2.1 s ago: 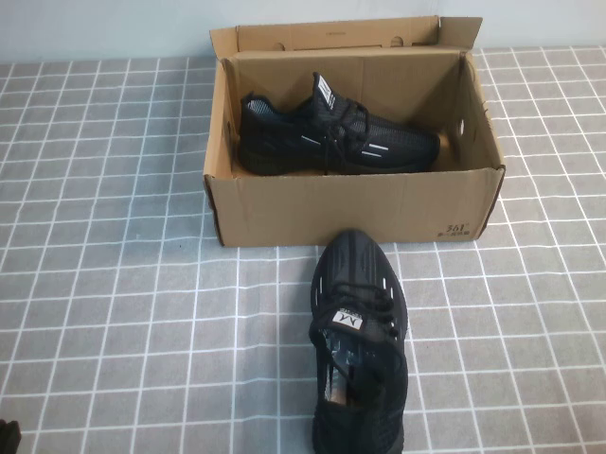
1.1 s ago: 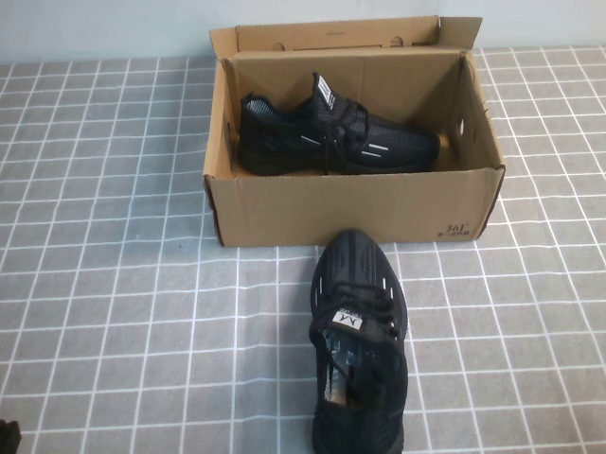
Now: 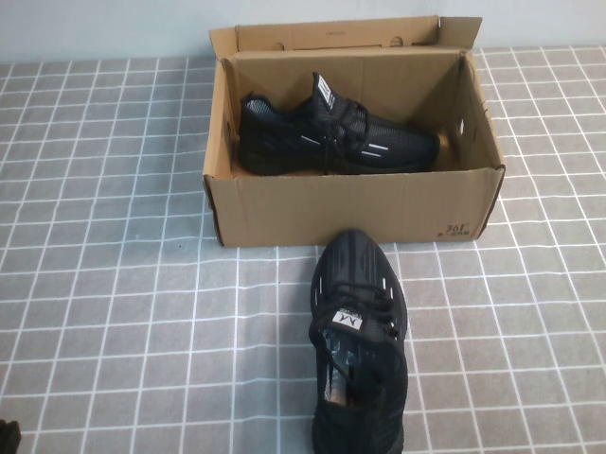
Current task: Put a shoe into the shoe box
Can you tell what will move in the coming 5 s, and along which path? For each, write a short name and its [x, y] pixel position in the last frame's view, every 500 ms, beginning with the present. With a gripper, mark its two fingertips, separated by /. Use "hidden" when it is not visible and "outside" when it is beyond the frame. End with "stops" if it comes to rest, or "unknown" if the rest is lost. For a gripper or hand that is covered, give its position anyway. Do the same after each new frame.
black sneaker: [359, 344] [359, 344] [359, 344] [359, 344] [359, 344] [360, 344] [394, 314] [400, 253] [401, 285] [403, 287] [406, 282]
robot's left gripper: [9, 433]/[9, 433] [9, 433]/[9, 433] [9, 433]/[9, 433] [9, 433]/[9, 433] [9, 433]/[9, 433] [9, 433]/[9, 433] [9, 433]/[9, 433] [9, 433]/[9, 433] outside outside [43, 330]/[43, 330]
robot's right gripper: outside [564, 285]/[564, 285] [377, 342]/[380, 334] [331, 344]/[351, 292] [350, 325]/[367, 277] [362, 312]/[362, 310] [413, 208]/[414, 206] [402, 150]/[403, 148] [406, 190]/[407, 189] [387, 209]/[388, 207] [385, 211]/[386, 209]

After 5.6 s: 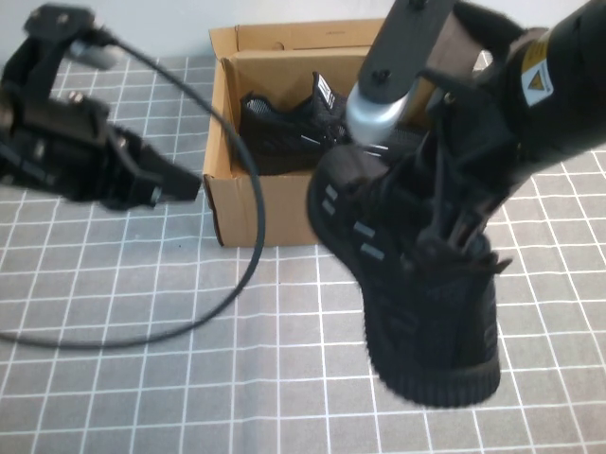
black sneaker: [409, 275] [417, 168] [404, 222] [402, 244] [405, 243] [412, 240] [424, 233] [437, 224] [425, 196] [395, 147] [383, 137]
robot's left gripper: [195, 188]/[195, 188] [249, 103]/[252, 106] [278, 97]/[288, 119] [353, 162]/[356, 200] [343, 169]/[348, 217] [343, 163]/[338, 218] [375, 168]/[365, 223] [395, 176]/[390, 224] [391, 186]/[390, 190] [379, 148]/[379, 150] [385, 46]/[385, 48]
robot's right gripper: [415, 180]/[416, 179] [422, 90]/[422, 88] [386, 160]/[385, 158] [383, 170]/[383, 169] [399, 163]/[398, 161] [403, 158]/[403, 157] [392, 162]/[392, 160] [393, 161]/[393, 160] [393, 166]/[391, 153] [494, 84]/[510, 50] outside

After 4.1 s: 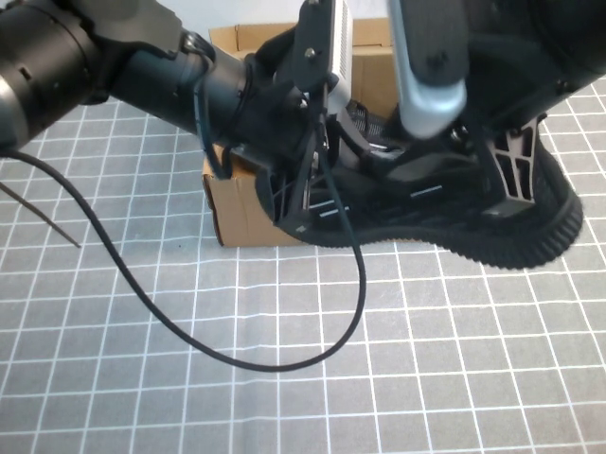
black sneaker: [421, 189] [388, 136] [382, 137] [376, 137] [369, 138] [381, 100] [369, 133] [361, 156] [358, 164] [356, 171] [355, 174]
robot's left gripper: [386, 181]/[386, 185] [379, 123]/[379, 125] [384, 56]/[384, 58] [368, 116]/[369, 118] [366, 127]/[366, 128] [380, 88]/[380, 90] [376, 130]/[376, 131] [367, 156]/[367, 157] [372, 177]/[372, 178] [369, 146]/[374, 179] outside/[373, 15]
robot's right gripper: [396, 172]/[393, 138] [537, 48]/[545, 34] outside outside outside outside outside outside outside outside outside

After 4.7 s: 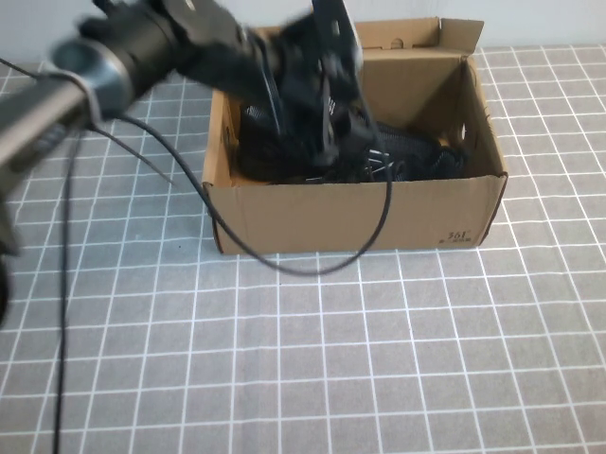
robot's left gripper: [364, 97]/[376, 138] outside [183, 35]/[183, 35] [41, 266]/[41, 266] [77, 383]/[77, 383] [100, 416]/[100, 416] [101, 416]/[101, 416] [101, 416]/[101, 416] [101, 416]/[101, 416] [99, 415]/[99, 415] outside

